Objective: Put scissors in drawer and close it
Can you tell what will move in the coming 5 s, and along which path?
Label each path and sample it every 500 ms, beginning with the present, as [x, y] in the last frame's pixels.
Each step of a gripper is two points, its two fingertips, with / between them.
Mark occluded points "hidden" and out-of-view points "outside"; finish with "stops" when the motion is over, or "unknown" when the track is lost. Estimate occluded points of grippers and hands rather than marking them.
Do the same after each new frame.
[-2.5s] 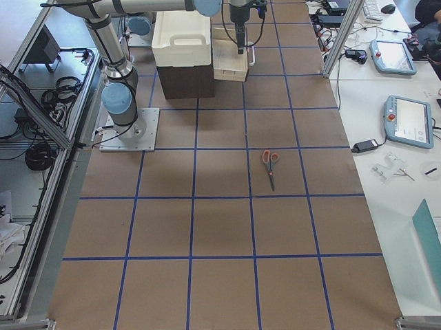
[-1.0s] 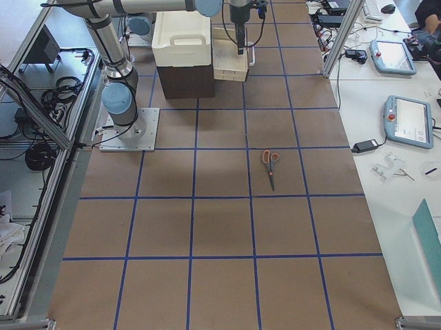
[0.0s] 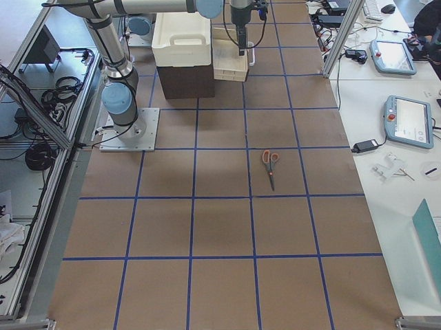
robot's right gripper: [240, 42]/[242, 55] [241, 52]/[249, 64] [243, 71]/[258, 82] [245, 92]/[265, 101] [256, 121]/[277, 126] [262, 142]/[283, 145] [264, 153]/[285, 154] [263, 161]/[282, 161] [260, 165]/[279, 166] [258, 168]/[277, 169] [260, 169]/[274, 169]

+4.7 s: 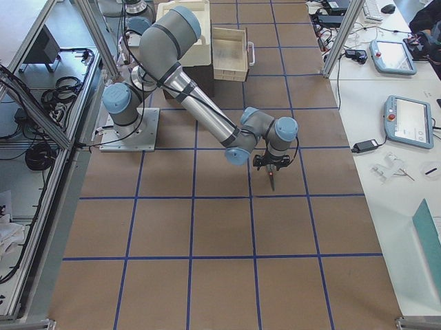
orange-handled scissors: [271, 166] [269, 166] [269, 165] [272, 142] [275, 114] [267, 86] [257, 57] [247, 49] [237, 42] [233, 44] [231, 49]
robot's right gripper: [258, 169]/[276, 169] [262, 170]/[272, 170] [265, 169]/[271, 168] [271, 159]/[278, 158] [274, 120]/[281, 119] [265, 86]/[272, 84] [254, 62]/[260, 61] [242, 48]/[248, 48] [233, 45]/[239, 45] [228, 49]/[234, 50] [226, 52]/[231, 52]

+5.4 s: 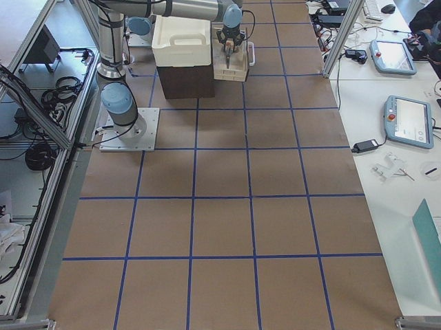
robot's left gripper: outside outside outside outside [261, 7]/[265, 16] [266, 24]/[270, 34] [265, 36]/[268, 47] [262, 41]/[265, 52] [256, 42]/[259, 54] [253, 41]/[256, 53] [249, 39]/[251, 51]
robot's right gripper: [225, 50]/[232, 51] [226, 40]/[243, 43] [241, 40]/[253, 48] [246, 53]/[252, 66] [244, 49]/[246, 63] [240, 40]/[242, 55] [236, 39]/[238, 54] [235, 38]/[237, 53] [234, 39]/[234, 54] stops

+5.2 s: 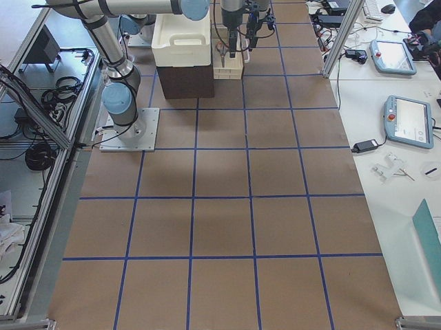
orange-handled scissors: [223, 52] [219, 52] [215, 52] [212, 52] hidden hidden hidden hidden hidden hidden hidden
wooden drawer with white handle: [226, 54] [222, 53] [217, 53] [213, 53] [210, 53] [208, 53] [206, 53] [204, 53] stops
robot's left gripper: [247, 38]/[250, 50] [243, 36]/[245, 48] [239, 34]/[241, 46] [235, 33]/[237, 45] [231, 31]/[233, 43] [229, 30]/[231, 43] [224, 28]/[226, 41] [222, 28]/[224, 41] [219, 27]/[221, 40] [218, 26]/[220, 39] [215, 27]/[217, 39]

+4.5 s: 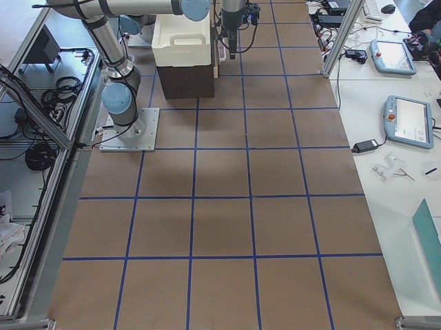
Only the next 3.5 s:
robot's left gripper: [218, 26]/[219, 39] [215, 27]/[217, 39] [213, 28]/[215, 40] [220, 20]/[223, 32] outside/[236, 8] outside outside outside

